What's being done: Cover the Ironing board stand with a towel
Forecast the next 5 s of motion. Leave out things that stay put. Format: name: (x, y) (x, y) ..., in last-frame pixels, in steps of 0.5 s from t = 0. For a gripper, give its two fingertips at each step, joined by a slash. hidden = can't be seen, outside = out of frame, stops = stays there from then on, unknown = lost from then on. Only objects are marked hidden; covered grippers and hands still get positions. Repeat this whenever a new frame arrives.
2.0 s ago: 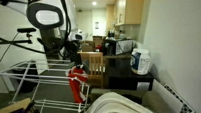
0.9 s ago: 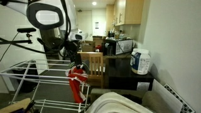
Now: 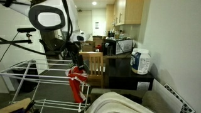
gripper: (81, 70)/(75, 64) (91, 79)/(87, 71) (101, 82)/(98, 73) (116, 88)/(114, 79) (124, 95)/(121, 87) (118, 98)/(115, 90) (116, 106)/(112, 98) outside/(110, 106) (115, 112)/(110, 104) outside/(115, 112) outside/(115, 112)

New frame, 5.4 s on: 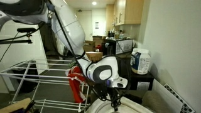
cream towel: (117, 105) (119, 103) (127, 93) (128, 87) (129, 81) (119, 74) (103, 74) (96, 71) (90, 68) (83, 66) (79, 67)
gripper: (116, 111)/(116, 110) (118, 94)/(118, 94) (125, 69)/(125, 69) (134, 51)/(133, 51) (138, 42)/(137, 42) (123, 37)/(123, 37) (103, 33)/(102, 33) (90, 27)/(90, 27) (77, 25)/(77, 24) (61, 25)/(61, 25) (50, 29)/(49, 29)

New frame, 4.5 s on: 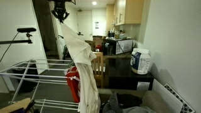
cream towel: (83, 66) (79, 67) (75, 66) (69, 68) (68, 68) (70, 70) (70, 71) (69, 70) (66, 69) (63, 67) (62, 67)
red garment with white stripes: (75, 83) (74, 83) (73, 84) (73, 91) (73, 93) (73, 94) stops
gripper: (62, 25)/(62, 25) (50, 29)/(50, 29) (38, 32)/(37, 32) (27, 36)/(26, 36) (27, 34)/(26, 34) (37, 36)/(36, 36) (35, 38)/(34, 38) (33, 36)/(32, 37) (29, 35)/(28, 35) (19, 34)/(18, 34) (16, 35)/(15, 35)

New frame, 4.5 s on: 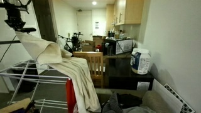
cream towel: (62, 67) (62, 67) (62, 67) (63, 71) (66, 77) (67, 79) stops
gripper: (19, 34)/(18, 34) (16, 35)/(15, 35) (14, 36)/(13, 36) (16, 36)/(14, 35) (23, 32)/(14, 29) (44, 32)/(34, 30) (62, 41)/(54, 40) (79, 53)/(72, 51) (89, 65)/(83, 62) (94, 73)/(89, 68) (96, 74)/(92, 70)

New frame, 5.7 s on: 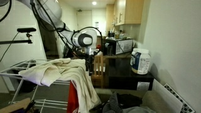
gripper: (90, 76)/(87, 72) (86, 74)/(84, 70) (82, 75)/(80, 70) (79, 78)/(78, 72) (79, 79)/(78, 74) (80, 79)/(79, 77) (80, 78)/(80, 78) (79, 71)/(79, 71) (73, 62)/(73, 62) (64, 56)/(64, 56) (51, 55)/(51, 55)

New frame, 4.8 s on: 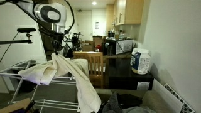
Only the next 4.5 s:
cream towel: (66, 78) (64, 77) (59, 75) (57, 76) (57, 83) stops
gripper: (57, 55)/(56, 55) (43, 55)/(42, 55) (27, 55)/(26, 54) (14, 56)/(14, 56) (21, 55)/(16, 54) (45, 53)/(35, 51) (60, 57)/(50, 55) (74, 59)/(67, 56) (86, 64)/(79, 60) (94, 70)/(89, 66)

